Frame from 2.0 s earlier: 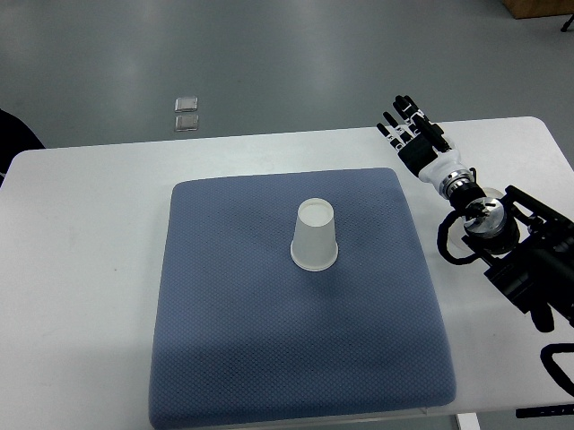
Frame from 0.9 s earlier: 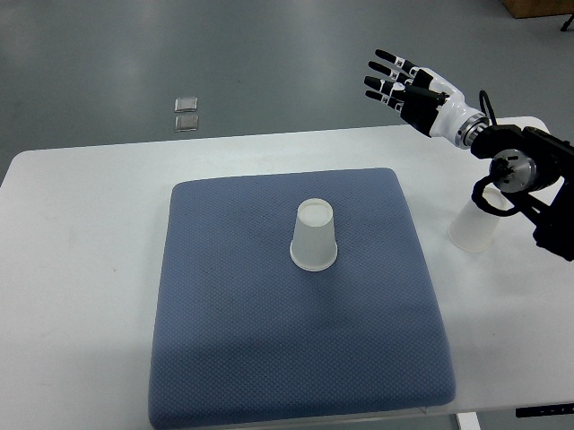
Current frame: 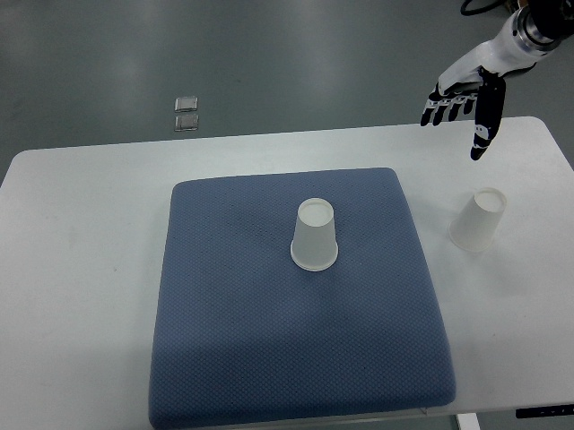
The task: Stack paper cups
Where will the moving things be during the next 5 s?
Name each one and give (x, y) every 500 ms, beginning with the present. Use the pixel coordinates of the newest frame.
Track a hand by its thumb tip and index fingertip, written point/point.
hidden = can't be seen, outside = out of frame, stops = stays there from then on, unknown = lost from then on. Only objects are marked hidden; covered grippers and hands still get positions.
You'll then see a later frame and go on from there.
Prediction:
white paper cup: (477, 221) (477, 221) (477, 221) (477, 221) (477, 221) (477, 221) (477, 221) (480, 201) (496, 113) (476, 65) (322, 151)
black and white robot hand: (474, 159)/(423, 125) (493, 142)/(434, 108) (522, 191)/(473, 160) (513, 209)/(473, 174) (503, 222)/(470, 185) (493, 229)/(463, 192) (488, 229)/(463, 198) (492, 206)/(470, 183) (512, 116)/(484, 94) (498, 67)/(461, 43) (337, 153)/(301, 130)

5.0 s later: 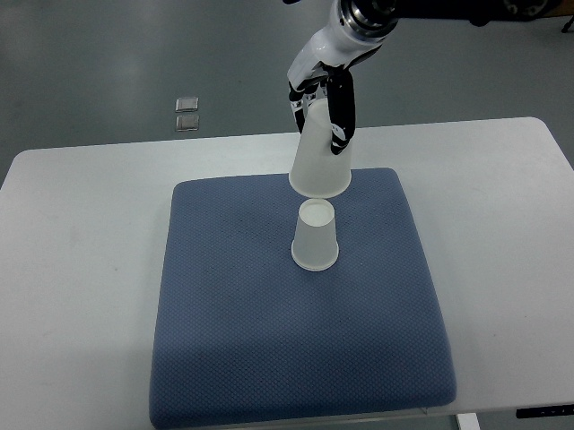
white paper cup: (321, 151) (309, 174) (311, 184) (313, 190) (316, 196) (316, 196) (316, 199) (317, 203) (316, 211) (314, 227) (315, 232)
black and white robot hand: (336, 153)/(300, 131) (323, 175)/(292, 155) (325, 186)/(295, 166) (326, 193)/(297, 172) (329, 199)/(301, 179) (328, 200)/(302, 180) (330, 203)/(303, 183) (330, 207)/(303, 186) (331, 214)/(303, 189) (330, 218)/(294, 182) (320, 190)/(291, 149)

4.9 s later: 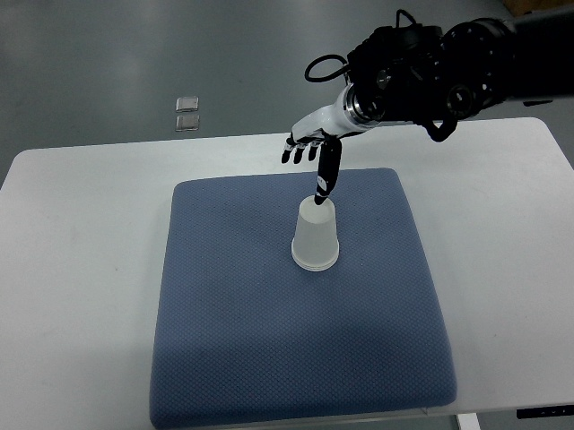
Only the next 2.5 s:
black and white robot hand: (318, 203)/(284, 162) (325, 138)/(317, 95) (340, 87)/(352, 54) (373, 79)/(383, 59) (406, 93)/(398, 74) (422, 99)/(406, 79)

